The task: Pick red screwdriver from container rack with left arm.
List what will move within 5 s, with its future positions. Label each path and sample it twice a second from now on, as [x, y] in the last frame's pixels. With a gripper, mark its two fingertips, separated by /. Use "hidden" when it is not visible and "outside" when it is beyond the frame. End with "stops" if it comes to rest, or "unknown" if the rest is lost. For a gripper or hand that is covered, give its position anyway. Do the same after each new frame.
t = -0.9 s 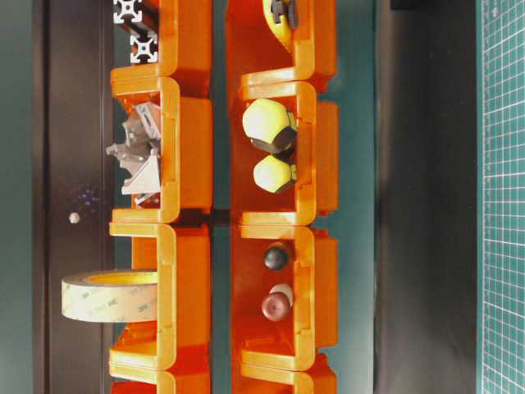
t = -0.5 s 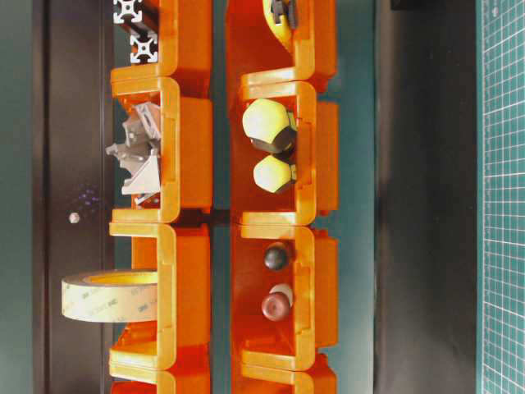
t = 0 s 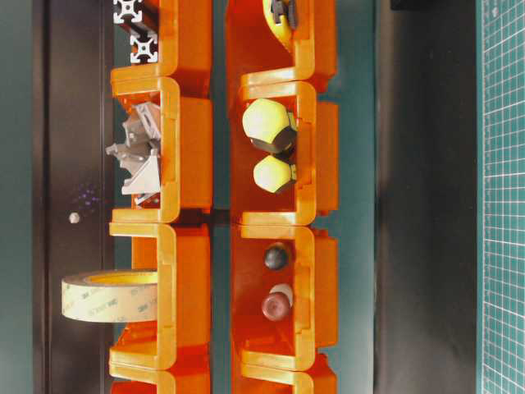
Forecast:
red and white screwdriver: [278, 303] [278, 303] [278, 303] [278, 303] [278, 303] [278, 303] [278, 303] [276, 302] [275, 301] [255, 304] [157, 330]
black two-finger gripper: outside [81, 370]/[91, 380] [147, 293]/[153, 303] [208, 293]/[211, 302] [268, 296]/[269, 304] [266, 299]/[268, 305] [242, 292]/[320, 310] [248, 293]/[310, 307] [254, 294]/[298, 304] [259, 295]/[289, 301] outside

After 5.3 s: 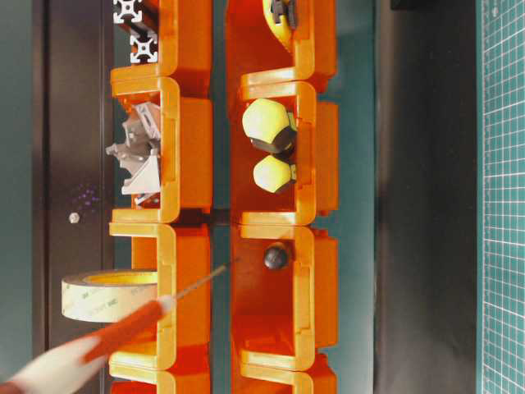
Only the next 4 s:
red and white screwdriver: [97, 346] [121, 288] [344, 246] [412, 220] [466, 226] [520, 232] [517, 292] [506, 292] [506, 292]
black two-finger gripper: outside outside [294, 262]/[338, 294] [363, 226]/[410, 252] [384, 227]/[465, 269] [405, 228]/[520, 286] [291, 259]/[364, 325] [86, 294]/[123, 392] outside

